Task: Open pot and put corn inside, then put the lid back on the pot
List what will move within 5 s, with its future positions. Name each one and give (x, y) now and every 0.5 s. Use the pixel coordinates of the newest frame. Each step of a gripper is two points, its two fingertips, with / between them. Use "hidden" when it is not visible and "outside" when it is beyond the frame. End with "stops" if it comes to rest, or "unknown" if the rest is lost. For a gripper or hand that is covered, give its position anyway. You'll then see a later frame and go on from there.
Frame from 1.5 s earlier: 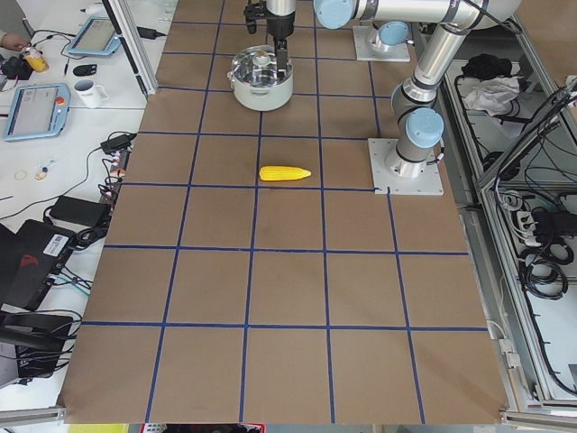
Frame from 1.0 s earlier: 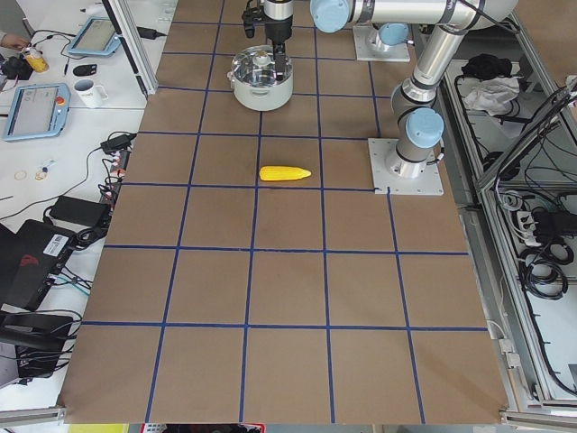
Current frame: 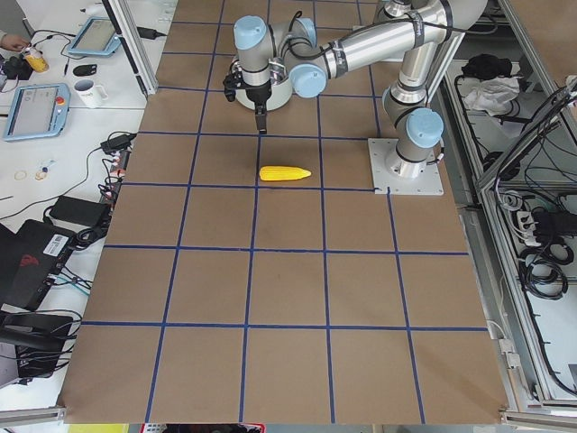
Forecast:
yellow corn cob: (284, 173) (284, 173) (284, 173) (284, 173) (284, 173) (287, 173) (293, 172) (295, 172) (295, 171) (292, 156) (288, 137)
glass pot lid: (261, 66) (261, 66) (261, 66) (261, 66) (261, 66) (261, 66) (261, 66) (262, 65) (264, 64) (264, 43) (265, 15)
robot's left gripper: (264, 133)/(264, 113) (271, 162)/(269, 143) (271, 181)/(268, 162) (271, 183)/(268, 164) (271, 179)/(270, 169) (275, 176)/(275, 170) (281, 176)/(280, 169) (281, 176)/(281, 169) (281, 175)/(280, 168) (282, 166)/(282, 160) (275, 142)/(275, 136)
robot's right gripper: outside (260, 13)/(262, 0) (262, 42)/(266, 29) (264, 55)/(269, 41) (263, 61)/(267, 47) (262, 62)/(265, 51) (262, 61)/(264, 54) (262, 61)/(264, 54) (264, 59)/(266, 51) (265, 41)/(267, 34) (263, 3)/outside

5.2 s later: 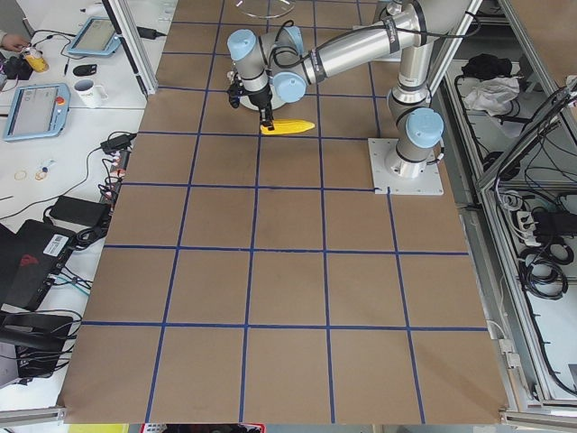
yellow corn cob: (287, 127) (286, 92) (284, 59) (273, 55) (265, 54) (262, 60) (261, 65) (261, 68) (261, 72) (261, 76) (261, 78)
robot's left gripper: (272, 129)/(272, 124) (269, 93)/(269, 87) (271, 61)/(271, 55) (265, 56)/(265, 51) (247, 53)/(247, 47) (245, 57)/(245, 52) (248, 67)/(248, 62) (250, 71)/(250, 66) (248, 69)/(248, 64) (248, 70)/(247, 61) (248, 65)/(246, 52)

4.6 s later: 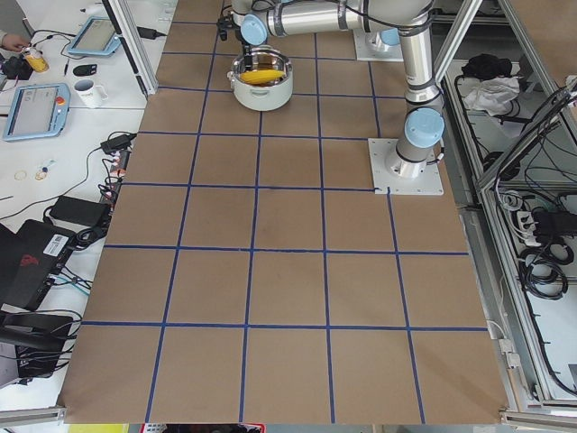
glass pot lid: hidden hidden hidden (268, 40) (266, 50) (265, 55) (265, 58) (264, 62) stops
robot's left gripper: (248, 70)/(247, 59) (248, 62)/(248, 49) (238, 75)/(238, 59) (251, 70)/(250, 53) (254, 67)/(252, 49) (251, 70)/(250, 51) (253, 73)/(252, 55) stops
robot's right gripper: outside outside (269, 1)/outside (267, 38)/(269, 31) (267, 46)/(269, 39) (267, 50)/(269, 43) (265, 54)/(268, 47) (265, 57)/(268, 50) stops

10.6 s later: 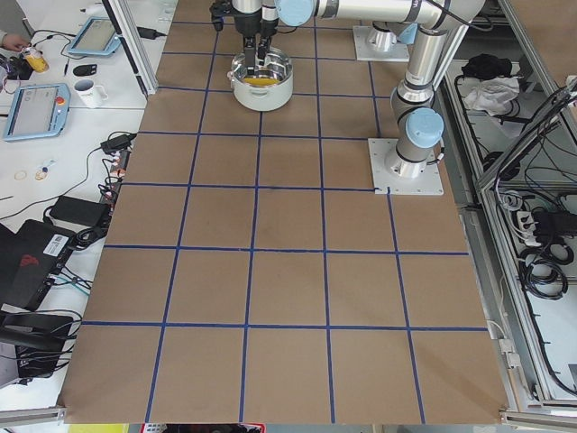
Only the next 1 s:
robot's right gripper: (261, 64)/(265, 53) (259, 59)/(264, 45) (271, 23)/(275, 10)

